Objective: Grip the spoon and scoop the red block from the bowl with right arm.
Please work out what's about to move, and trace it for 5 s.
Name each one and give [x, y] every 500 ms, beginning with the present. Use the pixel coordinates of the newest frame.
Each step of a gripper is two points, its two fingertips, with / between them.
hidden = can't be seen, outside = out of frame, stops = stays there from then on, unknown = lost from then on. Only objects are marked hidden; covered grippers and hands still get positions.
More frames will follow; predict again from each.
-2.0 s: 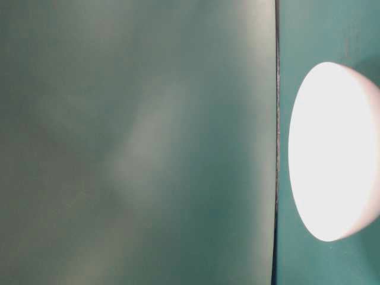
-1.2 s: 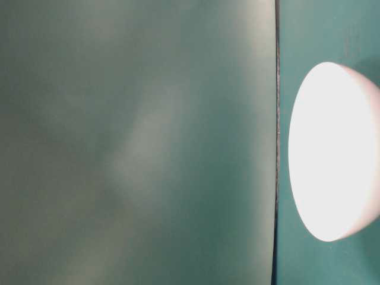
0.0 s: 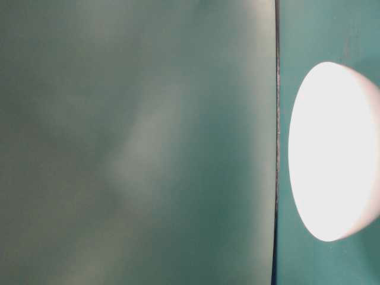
red plastic spoon: hidden hidden hidden hidden hidden [331, 39] [262, 66] [252, 96] [241, 127] [264, 131] [306, 118]
robot's right gripper: outside outside outside outside outside outside outside [67, 7]/[91, 30] [134, 82]/[155, 85] [219, 82]/[220, 82] [273, 82]/[264, 83]

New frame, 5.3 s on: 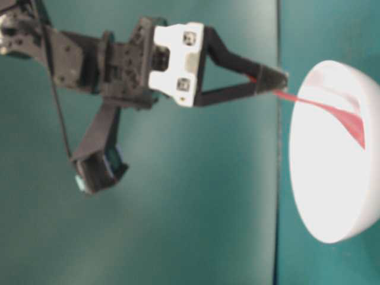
red plastic spoon: [330, 111] [323, 137] [317, 163] [317, 162] [301, 157] [296, 145] [312, 116] [323, 105] [324, 136] [319, 164] [311, 164]
small red block: hidden hidden [342, 214] [341, 210] [336, 205] [342, 193] [360, 174] [360, 173] [348, 194] [337, 215] [326, 217]
white bowl: [340, 151] [339, 153] [339, 154] [338, 151] [338, 151] [338, 151] [338, 151] [338, 152] [338, 155] [336, 162] [336, 158]
robot's right gripper: [285, 90]/[274, 90] [280, 121]/[270, 119] [273, 138]/[263, 133] [274, 135]/[264, 130] [254, 122]/[247, 119] [254, 110]/[248, 107] [243, 83]/[240, 81] [288, 74]/[277, 73] [289, 109]/[276, 105] [277, 144]/[266, 137] [281, 129]/[270, 124]

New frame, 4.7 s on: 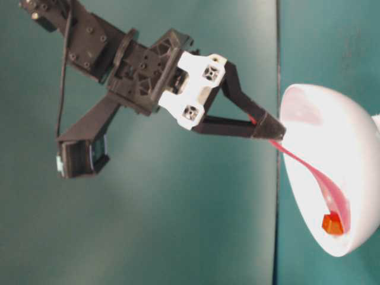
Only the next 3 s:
red plastic spoon: [316, 174] [308, 158] [285, 137] [226, 118] [130, 98] [153, 111] [155, 113]
small red block: [332, 224] [322, 213] [289, 183] [220, 161] [128, 130] [153, 142] [154, 145]
white bowl: [335, 166] [337, 152] stops
robot's right gripper: [280, 143]/[269, 136] [278, 118]/[267, 115] [267, 81]/[259, 84] [204, 50]/[204, 59] [95, 16]/[109, 30] [119, 34]/[130, 45] [119, 37]/[130, 48]

